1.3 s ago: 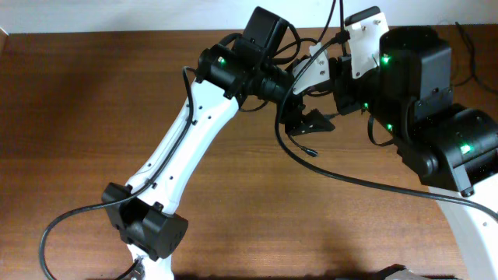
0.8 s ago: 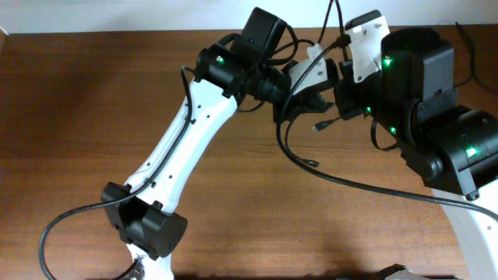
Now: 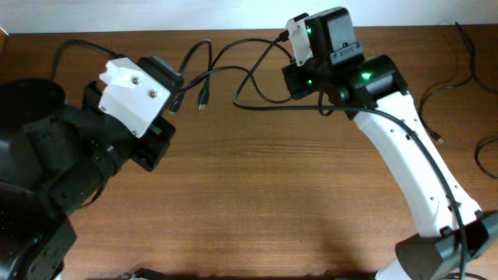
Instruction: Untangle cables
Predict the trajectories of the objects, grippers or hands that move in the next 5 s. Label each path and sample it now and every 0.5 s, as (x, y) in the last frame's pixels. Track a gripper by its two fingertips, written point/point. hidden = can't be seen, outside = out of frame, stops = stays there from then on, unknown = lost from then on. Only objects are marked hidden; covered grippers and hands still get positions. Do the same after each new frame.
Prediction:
black USB cable: (232, 73) (278, 81) (349, 76) (412, 83) (448, 109) (471, 127) (466, 129) (461, 131) stops
robot's left gripper: (171, 87)/(171, 87) (4, 137)/(4, 137) (121, 68)/(121, 68) (161, 46)/(161, 46) (162, 48)/(162, 48) (167, 54)/(167, 54) (169, 53)/(169, 53) (169, 53)/(169, 53) (167, 47)/(171, 48) (168, 29)/(168, 29) (133, 36)/(149, 42)
robot's right gripper: (291, 69)/(291, 69) (312, 67)/(312, 67) outside outside outside outside outside outside (401, 6)/outside (329, 189)/(359, 169) (324, 193)/(352, 183)

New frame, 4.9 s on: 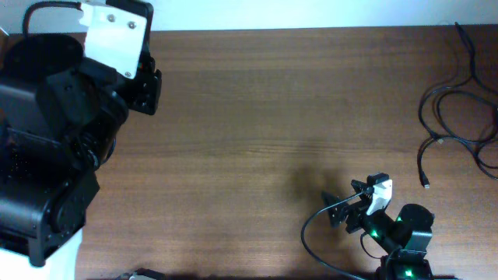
robot's left gripper: (135, 36)/(148, 40) (115, 63)/(176, 86) outside outside/(87, 107) (55, 198)/(116, 194) (120, 164)/(166, 160) (125, 173)/(168, 169) stops
robot's right gripper: (323, 193)/(351, 183) (325, 192)/(353, 182) (325, 192)/(353, 182) (325, 192)/(353, 182) (325, 192)/(353, 182) (325, 192)/(353, 182) (325, 192)/(353, 182) (325, 192)/(353, 182) (349, 167)/(388, 153) (357, 168)/(394, 168) (354, 170)/(395, 166)

